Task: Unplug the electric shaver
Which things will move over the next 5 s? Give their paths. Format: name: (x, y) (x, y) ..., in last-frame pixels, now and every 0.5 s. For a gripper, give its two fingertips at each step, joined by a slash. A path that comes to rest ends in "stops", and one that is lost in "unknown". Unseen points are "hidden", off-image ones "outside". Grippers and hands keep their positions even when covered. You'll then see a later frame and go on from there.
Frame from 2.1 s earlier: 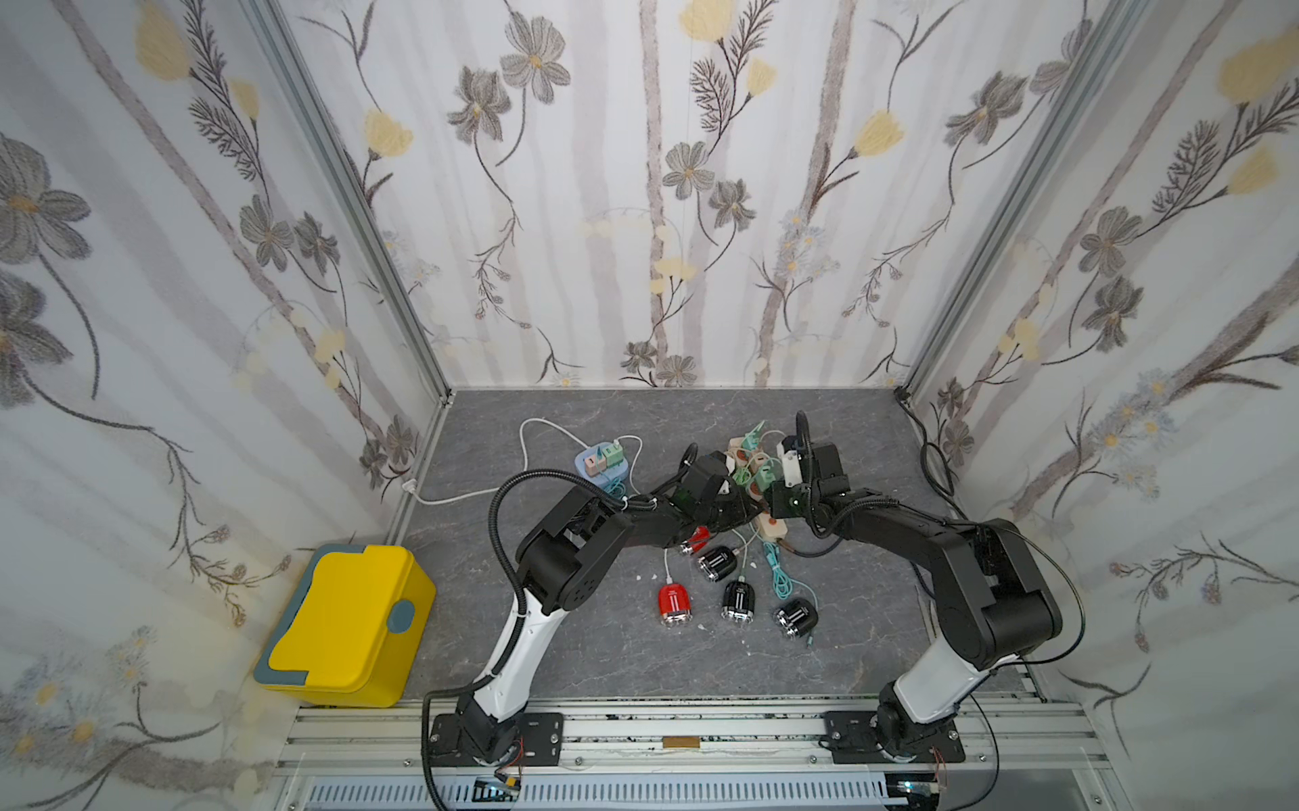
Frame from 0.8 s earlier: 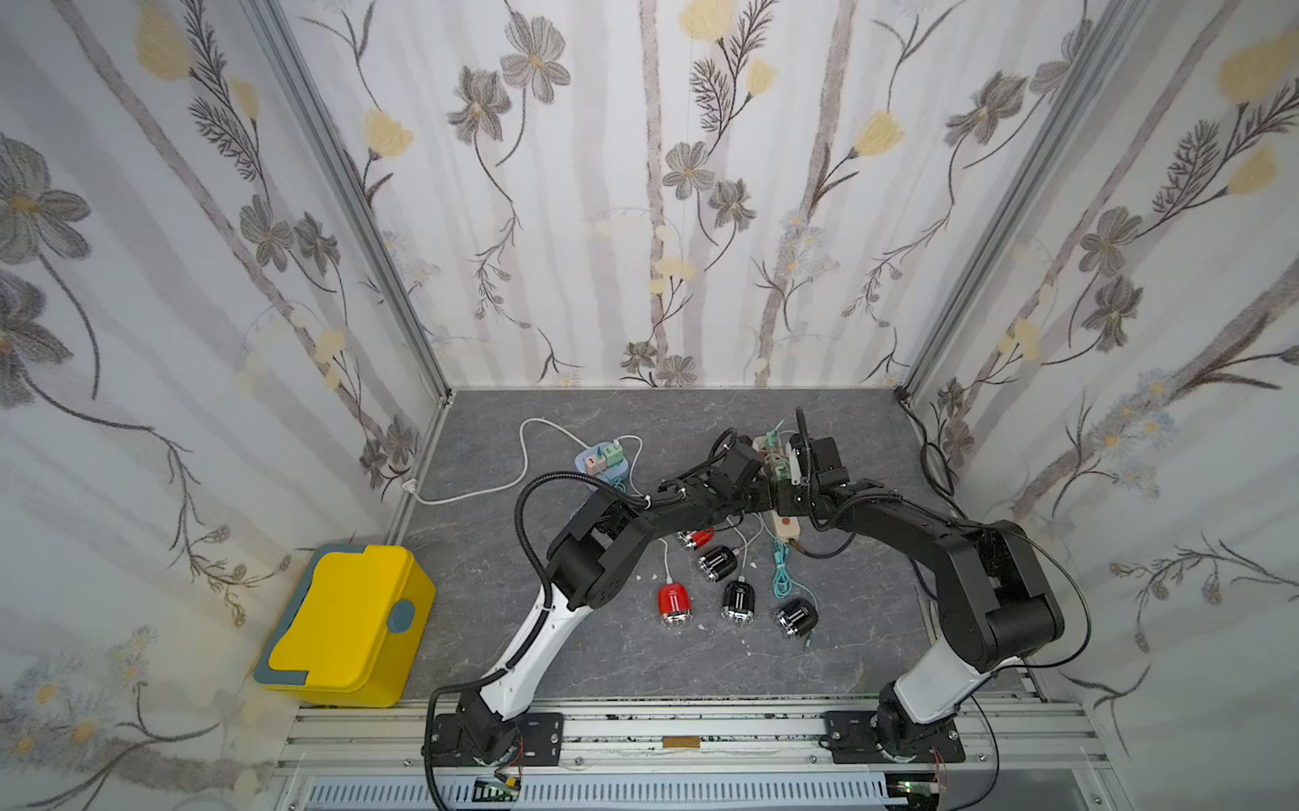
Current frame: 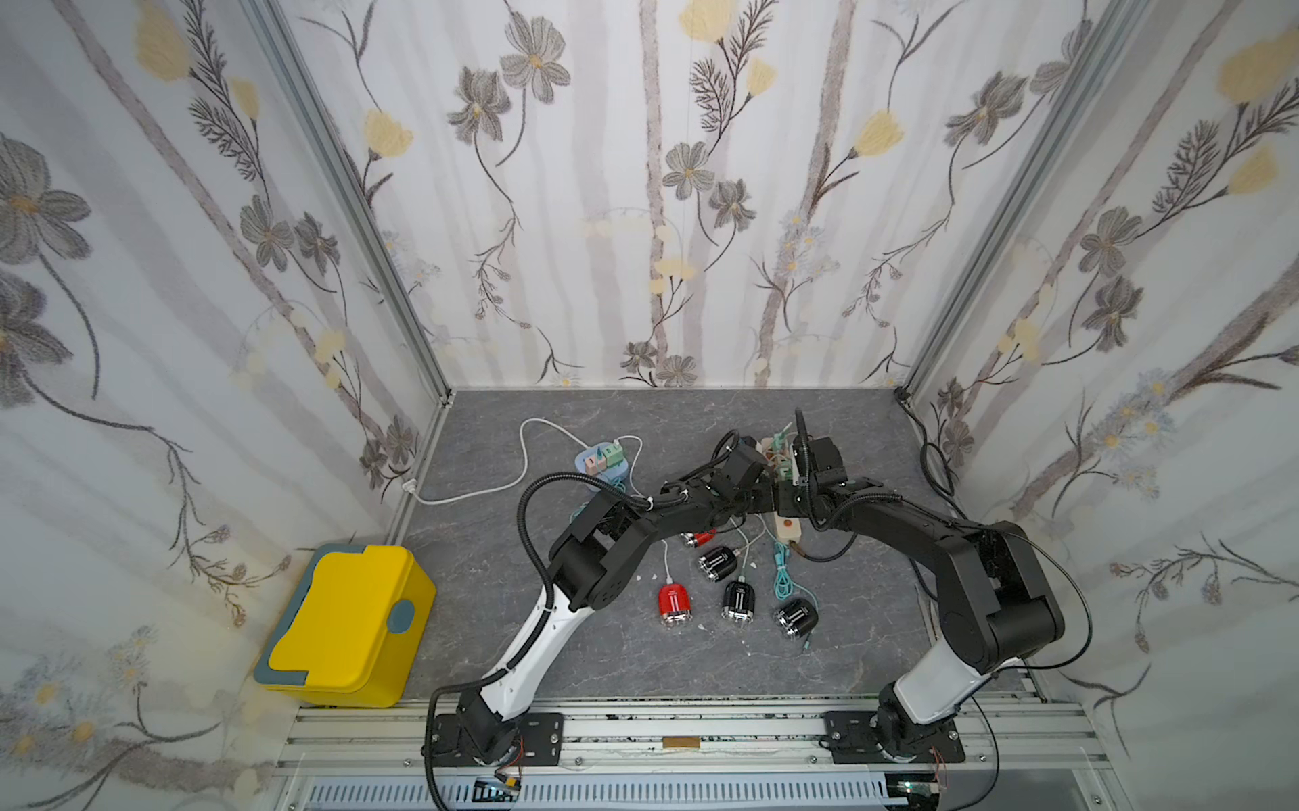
robot's left gripper: (770, 500)/(774, 499) (770, 498)/(773, 498) (771, 499)/(774, 499) (767, 498)/(771, 498) (756, 514)/(765, 513) (758, 520)/(774, 518) (768, 520)/(783, 518) stops

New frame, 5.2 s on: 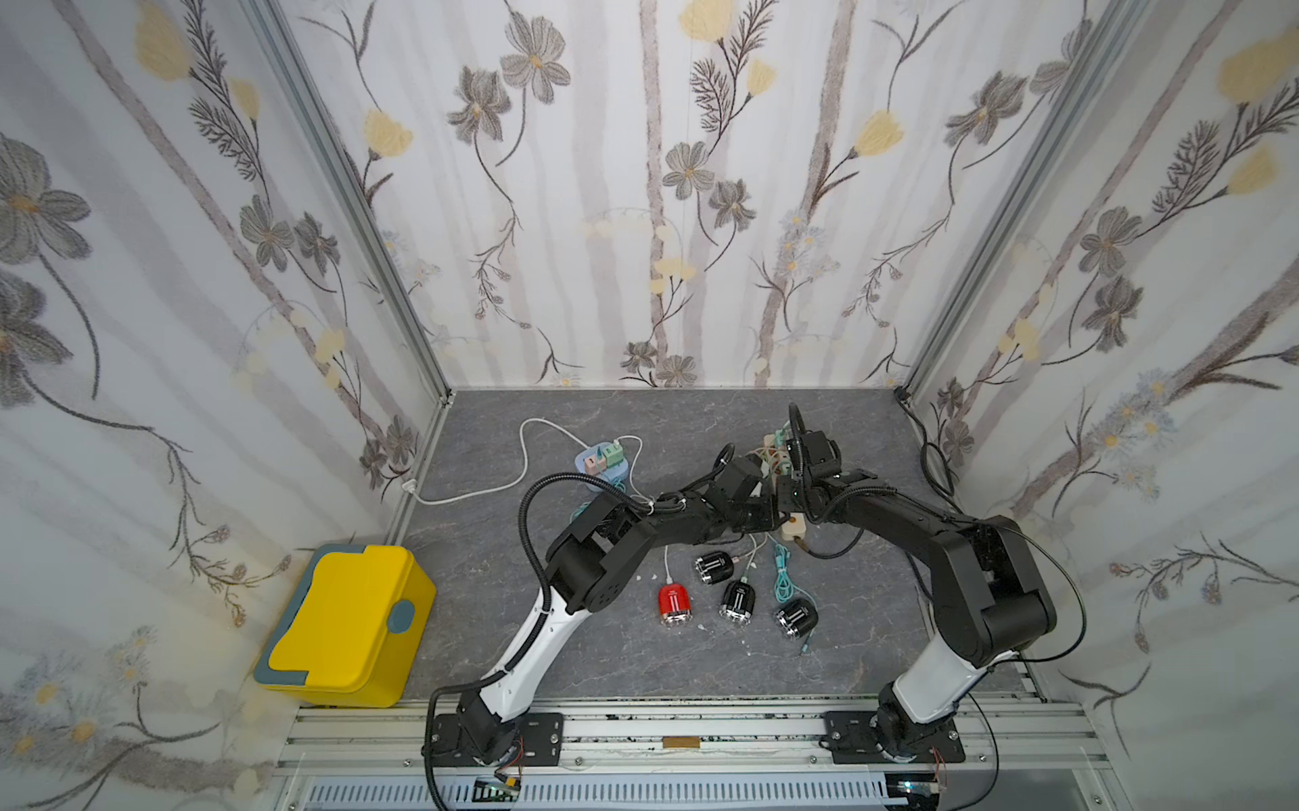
teal charger plug: hidden hidden (794, 483) hidden hidden hidden hidden hidden (802, 482) (838, 487) hidden
robot's left gripper: (778, 521)/(787, 520) (780, 522)/(788, 521) (776, 519)/(783, 518) (774, 516)/(781, 515) (773, 515)/(780, 514) (774, 516)/(780, 515) (775, 516)/(781, 515) (771, 515)/(780, 514) (764, 511)/(777, 510) (739, 511)/(757, 513) (732, 510)/(752, 515)
robot's right gripper: (785, 492)/(797, 492) (786, 493)/(798, 492) (789, 491)/(800, 492) (782, 488)/(793, 488) (777, 488)/(793, 489) (786, 488)/(795, 489) (781, 487)/(791, 487) (783, 484)/(793, 484) (792, 485)/(803, 486) (832, 489)/(844, 491) (815, 572)/(824, 577)

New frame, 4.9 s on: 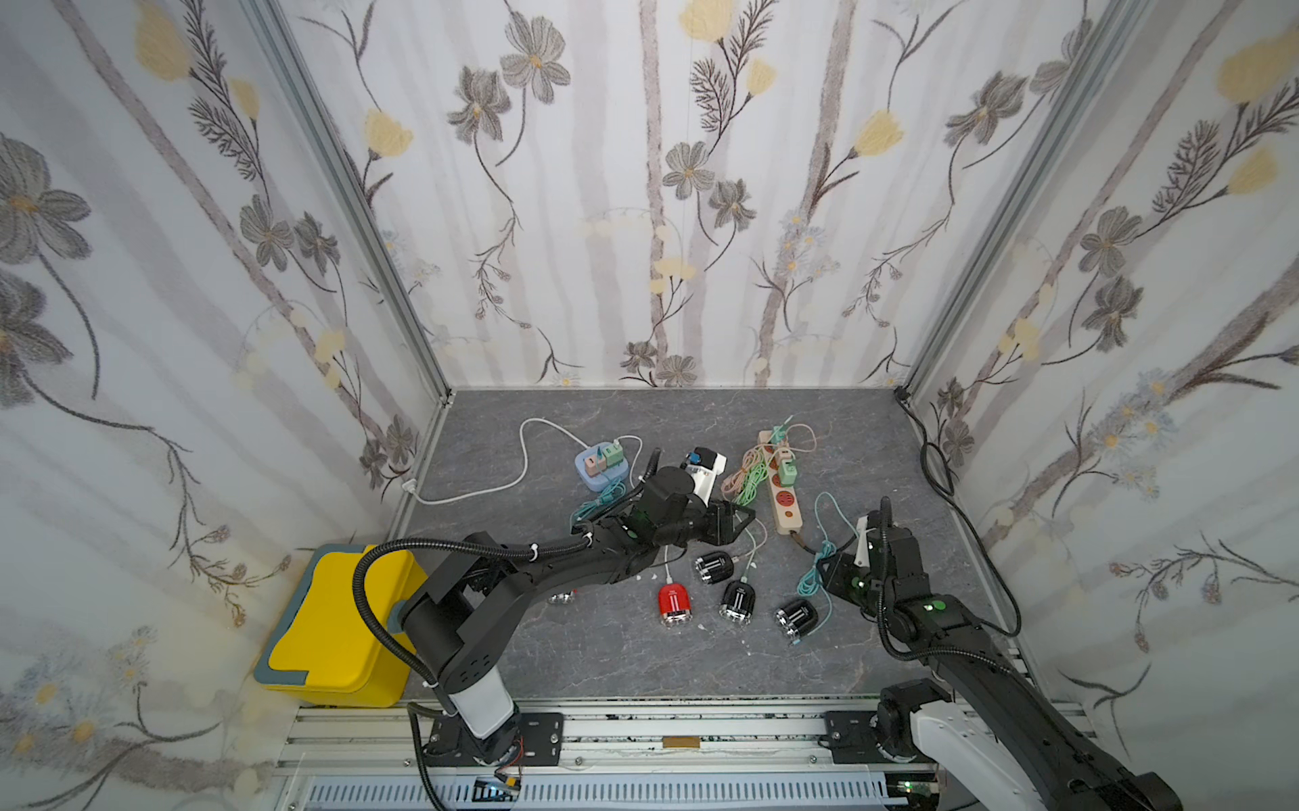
robot's left gripper: (734, 509)/(753, 514) (727, 516)/(747, 521) (722, 514)/(743, 518) (713, 519)/(736, 525) (719, 560)/(746, 571) (738, 585)/(772, 599) (725, 591)/(759, 606) (729, 594)/(754, 607) (745, 566)/(767, 578) (750, 561)/(769, 575) (742, 555)/(762, 569)
robot's right gripper: (821, 564)/(830, 568) (810, 576)/(822, 584) (845, 530)/(872, 549) (812, 501)/(841, 507) (774, 532)/(789, 534) (781, 535)/(795, 538) (782, 537)/(797, 540) (780, 534)/(795, 537) (792, 534)/(804, 540) (781, 524)/(789, 530) (755, 532)/(761, 535)

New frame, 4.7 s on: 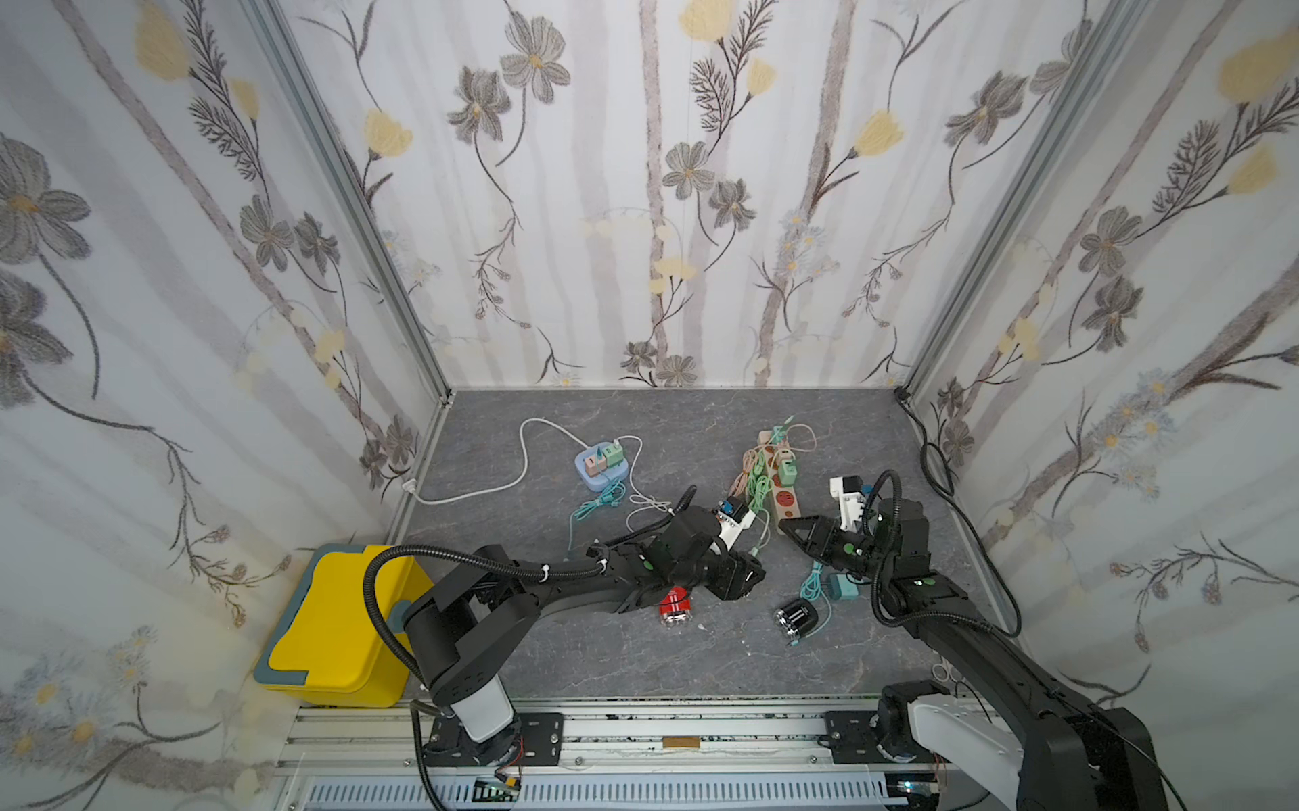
black electric shaver: (743, 578) (739, 576) (739, 574) (740, 572) (733, 566) (745, 568) (745, 568) (742, 598) (744, 624) stops
robot's left gripper: (742, 560)/(761, 574) (739, 553)/(759, 567) (737, 551)/(757, 565) (738, 547)/(759, 561) (739, 543)/(759, 553) (744, 544)/(771, 559) (743, 546)/(765, 558) (741, 583)/(761, 599) (743, 606)/(765, 624) (733, 604)/(769, 631) (717, 567)/(760, 588)
robot's right gripper: (780, 524)/(786, 528) (753, 534)/(759, 537) (756, 531)/(764, 536) (747, 537)/(752, 540) (749, 535)/(750, 535) (749, 534)/(750, 535) (753, 533)/(754, 534) (784, 512)/(785, 513) (787, 514)/(788, 514) (788, 524)/(789, 525) (778, 542)/(779, 543)

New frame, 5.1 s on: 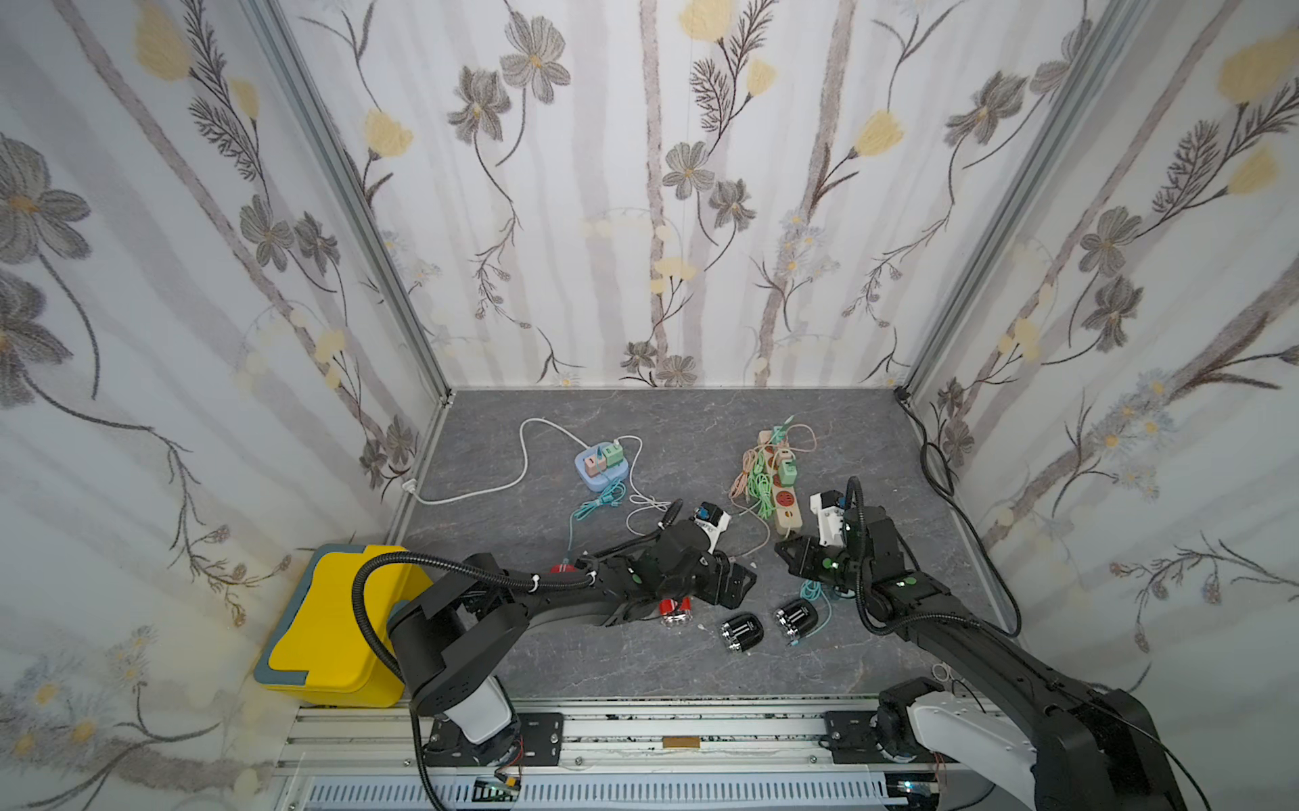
robot's left gripper: (710, 561)/(753, 578) (691, 542)/(732, 554) (692, 538)/(732, 552) (702, 531)/(741, 547) (711, 532)/(746, 548) (715, 535)/(748, 549) (716, 533)/(750, 547) (714, 529)/(748, 543) (702, 519)/(737, 526) (720, 514)/(743, 515) (740, 505)/(758, 503)
robot's right gripper: (777, 548)/(778, 548) (773, 578)/(779, 580) (770, 557)/(786, 560) (785, 538)/(796, 541) (797, 499)/(810, 503) (797, 470)/(812, 472) (780, 470)/(799, 472) (778, 471)/(795, 472) (785, 471)/(795, 471) (789, 480)/(800, 479) (786, 496)/(797, 495)

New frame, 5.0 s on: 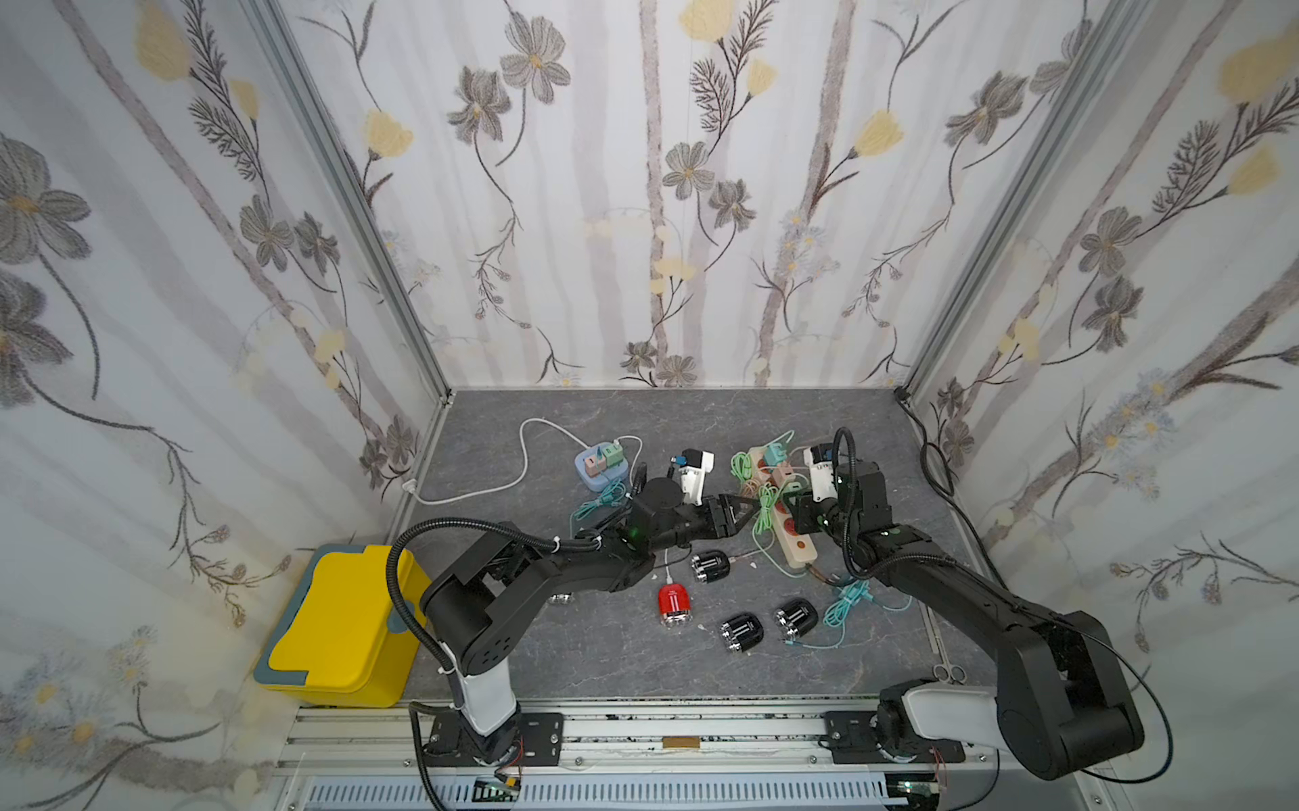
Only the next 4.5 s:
beige power strip: (781, 507) (779, 508) (777, 509) (775, 509) (771, 509) (767, 508) (763, 506) (756, 511) (758, 510) (767, 499)
green charger plug: (796, 493) (794, 495) (793, 497) (791, 497) (788, 498) (785, 498) (782, 496) (789, 490) (815, 474) (842, 456)
robot's left gripper: (740, 505)/(758, 503) (768, 536)/(783, 531) (770, 531)/(785, 522) (771, 529)/(784, 519) (776, 527)/(784, 521) (759, 524)/(765, 520) (758, 517)/(764, 514) (750, 523)/(757, 519) (747, 527)/(755, 523) (760, 510)/(767, 507)
robot's right gripper: (786, 496)/(797, 495) (784, 496)/(794, 496) (784, 497)/(794, 497) (782, 496)/(792, 496) (781, 501)/(791, 500) (779, 502)/(787, 503) (774, 493)/(784, 494) (781, 491)/(792, 492) (792, 477)/(802, 479) (830, 455)/(839, 457)

